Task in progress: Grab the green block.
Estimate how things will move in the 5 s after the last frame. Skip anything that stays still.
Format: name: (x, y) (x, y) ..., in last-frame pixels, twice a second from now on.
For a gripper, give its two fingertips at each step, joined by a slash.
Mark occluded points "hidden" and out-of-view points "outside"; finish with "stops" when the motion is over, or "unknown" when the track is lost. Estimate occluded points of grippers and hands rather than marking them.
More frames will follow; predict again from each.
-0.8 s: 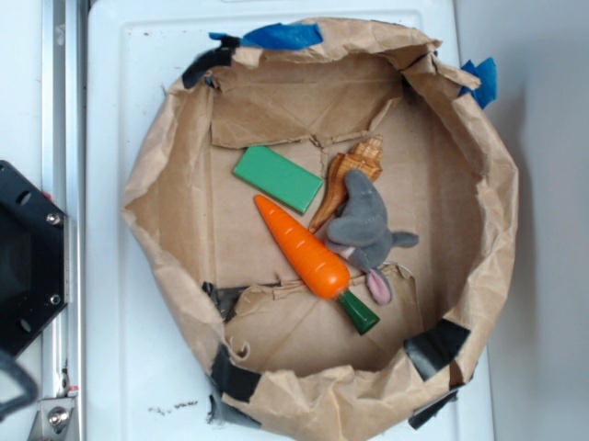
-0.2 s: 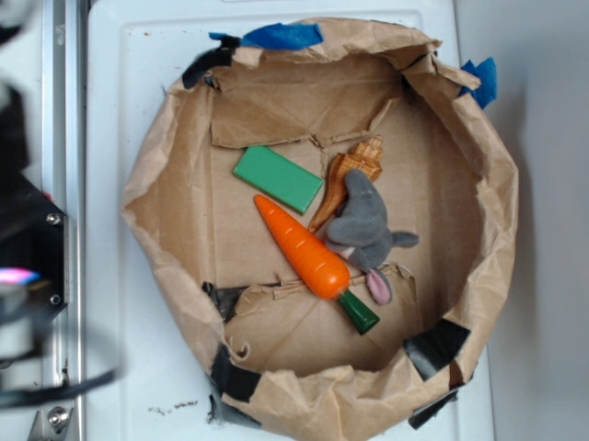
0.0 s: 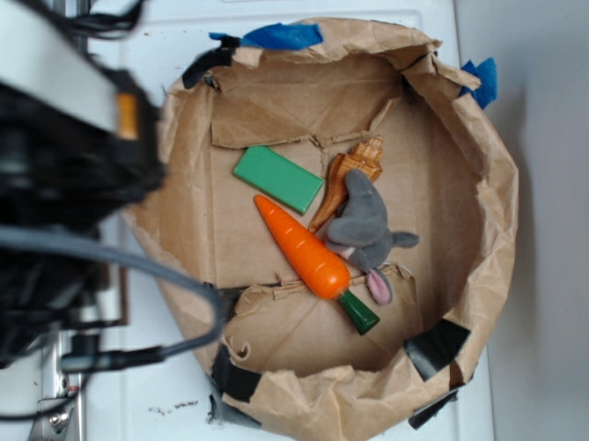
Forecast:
orange toy carrot: (313, 261) (313, 261) (313, 261) (313, 261) (313, 261) (313, 261) (313, 261) (323, 280) (334, 300) (338, 307) (339, 307)
robot gripper: (97, 175)/(60, 253) (215, 131)/(181, 204) (299, 110)/(268, 177) (324, 123)/(292, 185) (308, 142)/(273, 198) (303, 146)/(271, 200) (302, 147)/(271, 200) (303, 155)/(273, 207) (304, 162)/(275, 213) (307, 169)/(283, 212) (306, 170)/(288, 208)

